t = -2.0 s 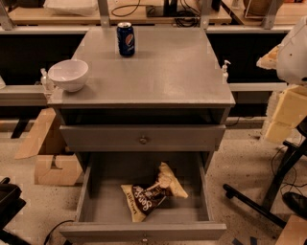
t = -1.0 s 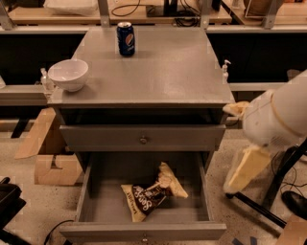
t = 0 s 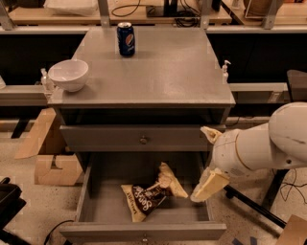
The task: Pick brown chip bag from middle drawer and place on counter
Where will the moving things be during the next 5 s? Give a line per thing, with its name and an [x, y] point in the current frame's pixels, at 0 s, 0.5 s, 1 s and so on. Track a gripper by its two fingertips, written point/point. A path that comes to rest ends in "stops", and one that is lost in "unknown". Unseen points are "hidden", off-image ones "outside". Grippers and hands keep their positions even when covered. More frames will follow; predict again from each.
robot gripper: [201, 129]/[193, 200] [198, 147]/[189, 211] [190, 155]/[185, 215] [182, 158]/[181, 215] [178, 159]/[179, 216] [169, 162]/[173, 217] [152, 165]/[162, 216] [143, 168]/[157, 216] [140, 170]/[155, 216] [136, 172]/[152, 216] [136, 174]/[152, 215]

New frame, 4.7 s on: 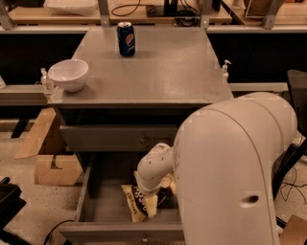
brown chip bag: [153, 192] [153, 192] [153, 192] [153, 192] [154, 193] [155, 194] [167, 197] [189, 200] [221, 200] [226, 190] [230, 179]
robot gripper: [135, 173]/[152, 216] [136, 175]/[152, 214] [137, 177]/[152, 213] [141, 183]/[151, 209] [146, 196]/[149, 202] [147, 196]/[149, 201] [158, 199]/[159, 204] [177, 201]/[178, 207] [205, 199]/[204, 205] [209, 188]/[208, 194] [213, 178]/[213, 184]

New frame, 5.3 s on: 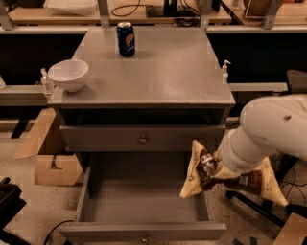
brown chip bag: [234, 172] [243, 142] [250, 113] [255, 84] [259, 47] [258, 35] [252, 30] [229, 32] [203, 37] [180, 42] [173, 46]
robot gripper: [216, 170]/[215, 177] [225, 141]/[225, 147] [230, 113]/[230, 119] [233, 85]/[234, 90] [238, 50]/[239, 55] [238, 39]/[239, 43] [233, 34]/[234, 38] [213, 33]/[214, 36] [191, 34]/[192, 38] [171, 37]/[172, 41] [165, 39]/[166, 44]

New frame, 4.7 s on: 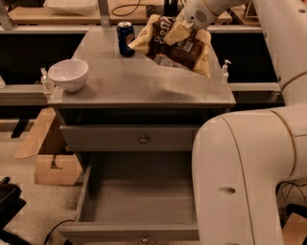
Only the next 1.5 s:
brown chip bag: [174, 45] [172, 46] [169, 56] [167, 66]
robot gripper: [166, 39]/[167, 43] [164, 39]/[165, 44] [164, 34]/[162, 49] [166, 28]/[160, 54]

